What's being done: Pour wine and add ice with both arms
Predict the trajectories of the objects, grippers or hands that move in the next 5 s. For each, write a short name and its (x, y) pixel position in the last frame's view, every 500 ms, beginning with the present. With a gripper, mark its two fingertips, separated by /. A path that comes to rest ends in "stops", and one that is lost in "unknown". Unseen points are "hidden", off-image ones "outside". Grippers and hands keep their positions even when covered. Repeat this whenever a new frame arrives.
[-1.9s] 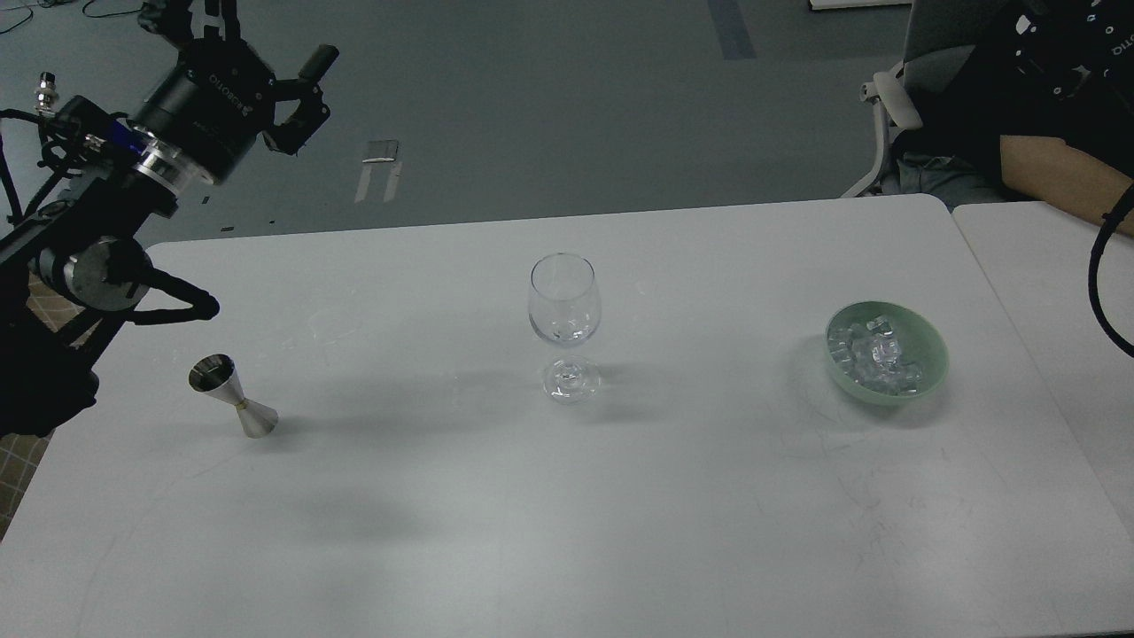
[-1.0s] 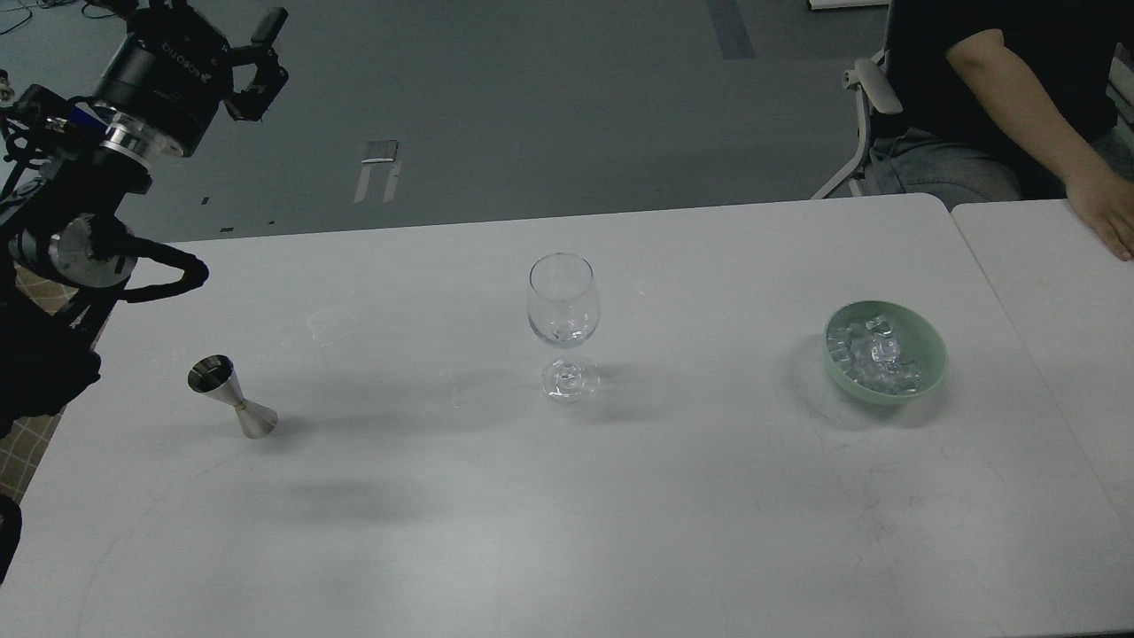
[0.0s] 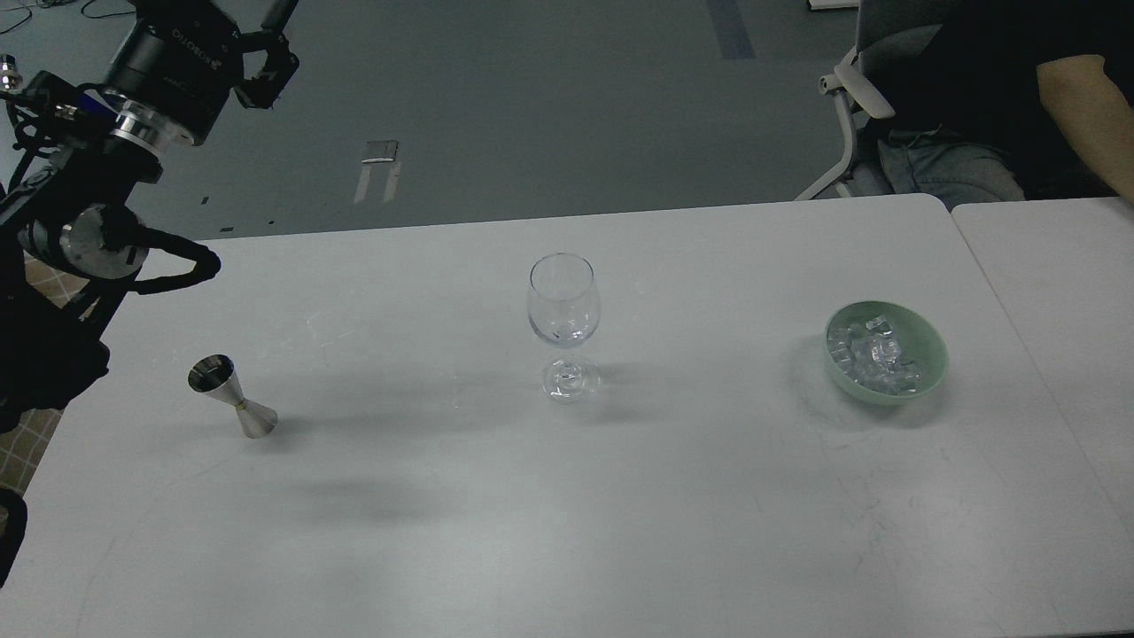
robot's left gripper: outside outside outside outside (184, 98)/(117, 62) (148, 266)/(70, 206) (100, 199)/(62, 231) (25, 174)/(77, 264) outside/(80, 327) (61, 330)/(139, 404) (126, 381)/(197, 447)

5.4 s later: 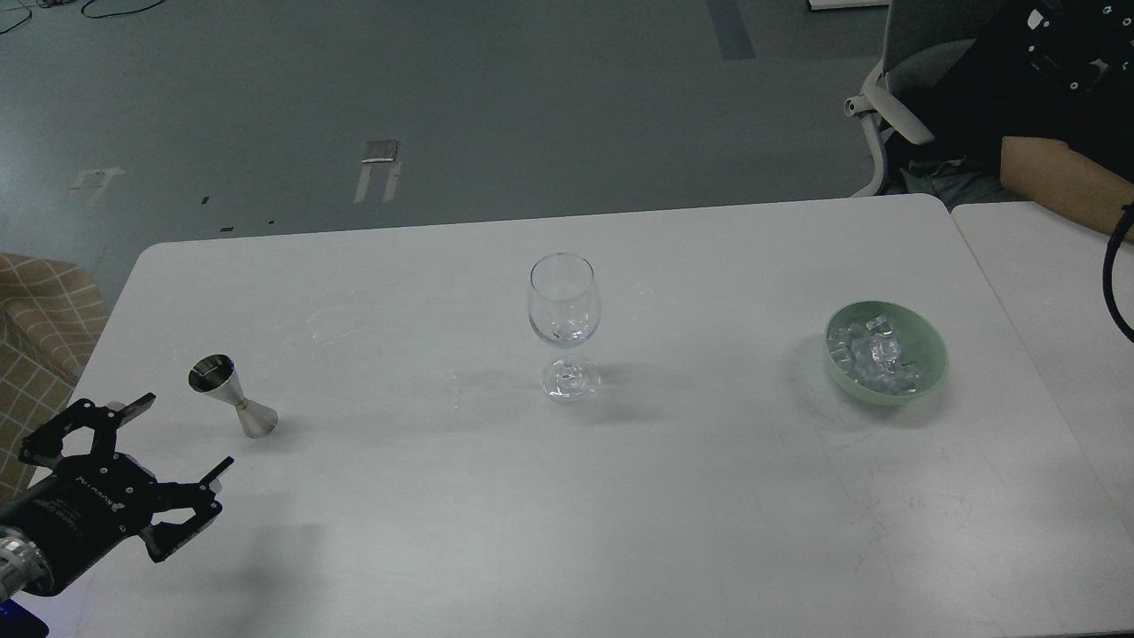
robot's left gripper: (149, 400)/(222, 458) (155, 440)/(232, 484) (182, 437)/(260, 470) (178, 428)/(258, 451) (185, 415)/(263, 434) (184, 401)/(263, 419) (195, 391)/(273, 408) (191, 378)/(269, 393) (189, 375)/(260, 389) (201, 375)/(263, 387) (221, 371)/(271, 381)

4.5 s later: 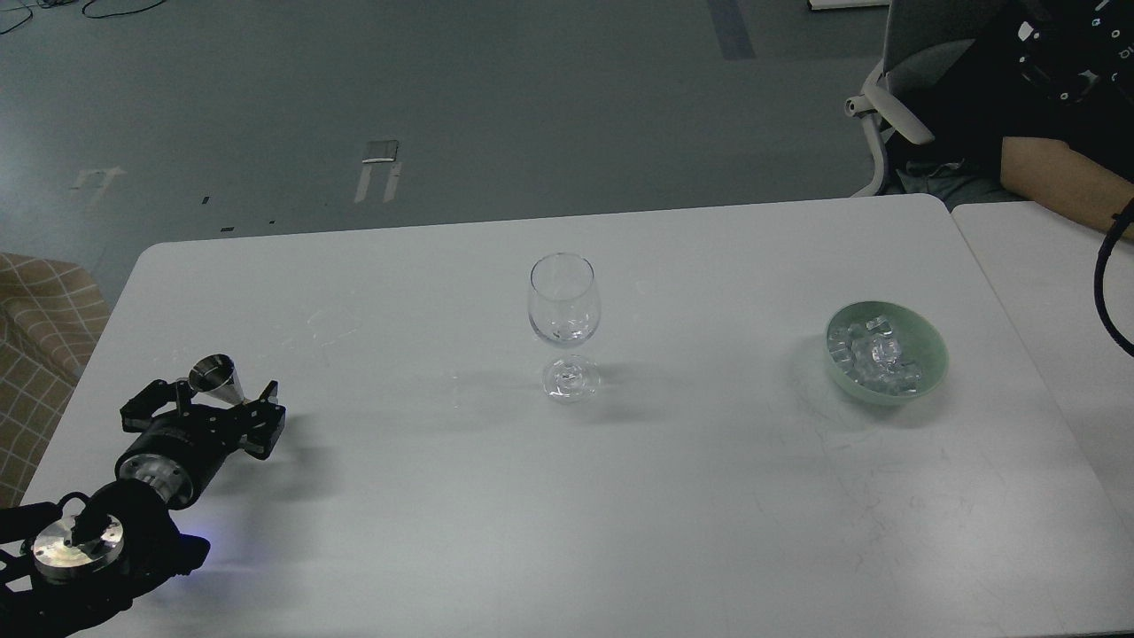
robot's left gripper: (206, 374)/(265, 386) (222, 371)/(272, 381) stops

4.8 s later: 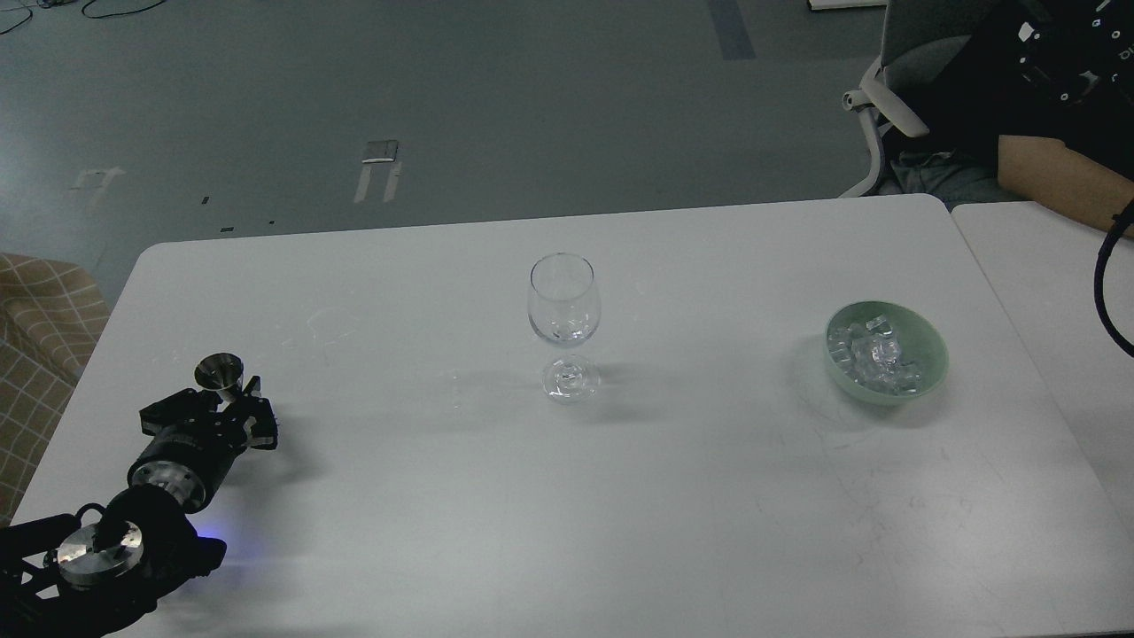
steel jigger: (232, 397) (232, 391) (232, 385) (232, 374) (231, 353) (240, 332) (258, 319) (278, 306) (298, 301) (326, 290) (361, 271)
robot's left gripper: (228, 380)/(251, 382) (229, 375)/(249, 377) (231, 374)/(247, 375) (232, 373)/(247, 375) (229, 351)/(244, 352) (243, 318)/(257, 320) (265, 303)/(278, 306) (282, 296)/(294, 300) (309, 292)/(321, 296) (337, 274)/(350, 279) (372, 262)/(384, 268)

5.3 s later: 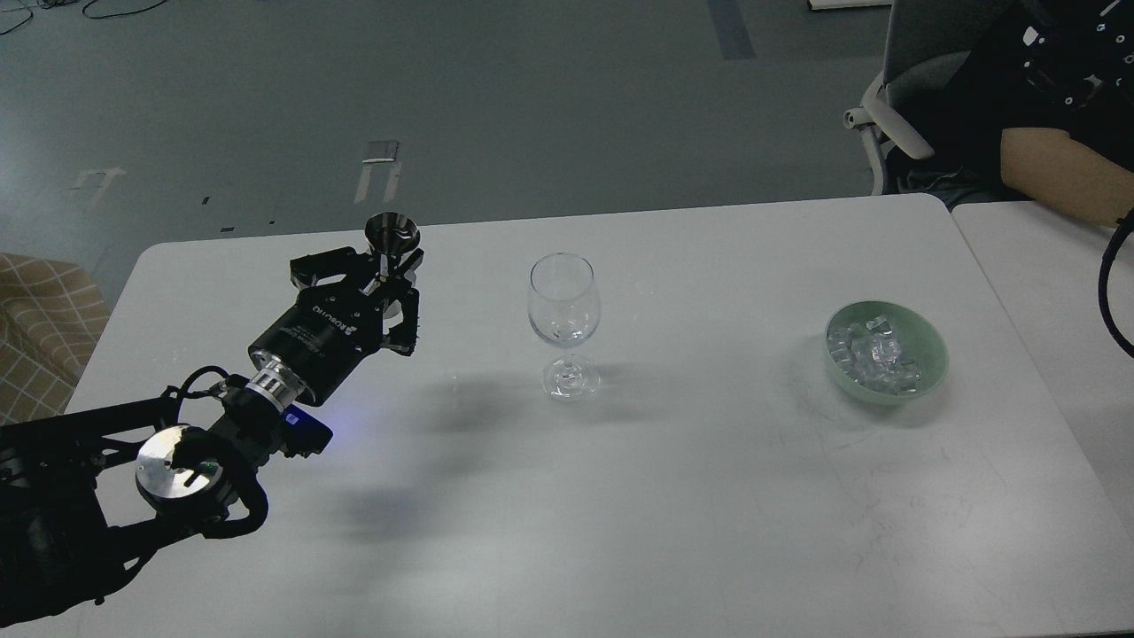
steel jigger: (386, 259) (430, 260) (467, 271) (478, 295) (475, 309) (467, 307) (460, 293) (454, 278) (453, 258) (456, 239) (482, 236)
robot's left gripper: (397, 245)/(408, 252) (453, 240)/(464, 249) (488, 253)/(497, 263) (496, 279)/(505, 290) (495, 294)/(503, 305) (482, 294)/(490, 305) (472, 276)/(481, 288) (462, 265)/(471, 276) (464, 250)/(474, 261) (465, 225)/(474, 237) (488, 220)/(496, 233)
robot's right gripper: outside/(1025, 0) outside/(1026, 1) outside/(1027, 7) outside/(1028, 7) outside/(1029, 9) outside/(1029, 10) outside/(1032, 19) stops

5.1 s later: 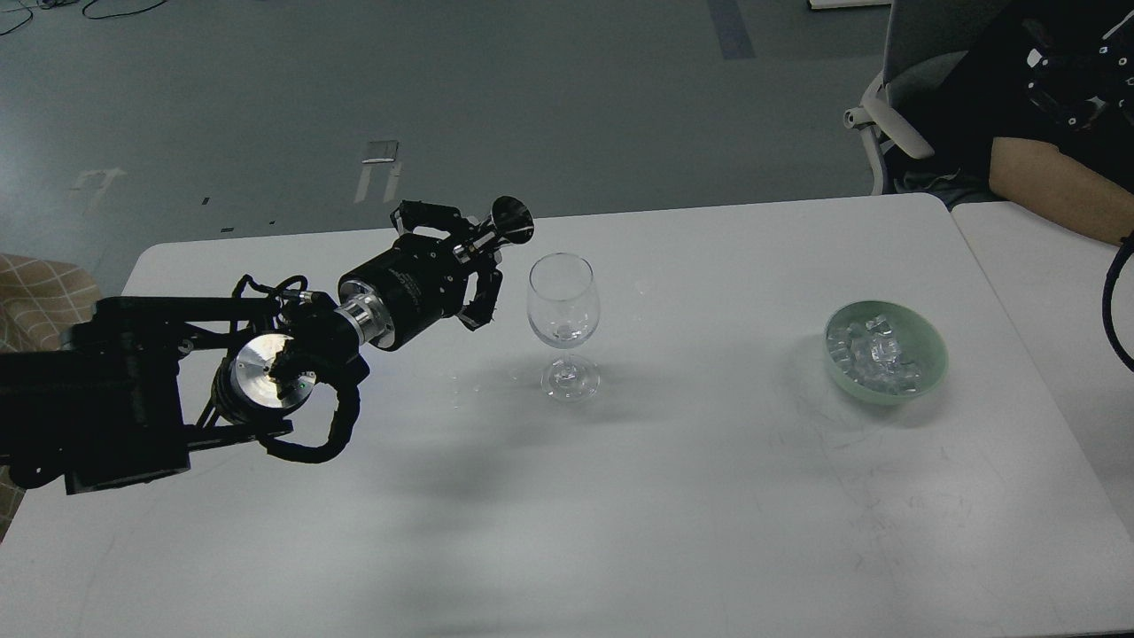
steel jigger: (487, 236) (489, 234) (491, 233) (494, 234) (502, 237) (505, 233) (506, 227) (499, 217) (503, 212) (509, 204) (510, 206)
robot's left gripper: (493, 221)/(501, 233) (494, 219)/(502, 231) (496, 215)/(503, 228) (499, 215)/(506, 229) (506, 218)/(512, 232) (508, 209)/(513, 223) (514, 199)/(517, 213) (500, 184)/(502, 198) (505, 178)/(506, 193) (513, 161)/(511, 174) (516, 154)/(512, 168)

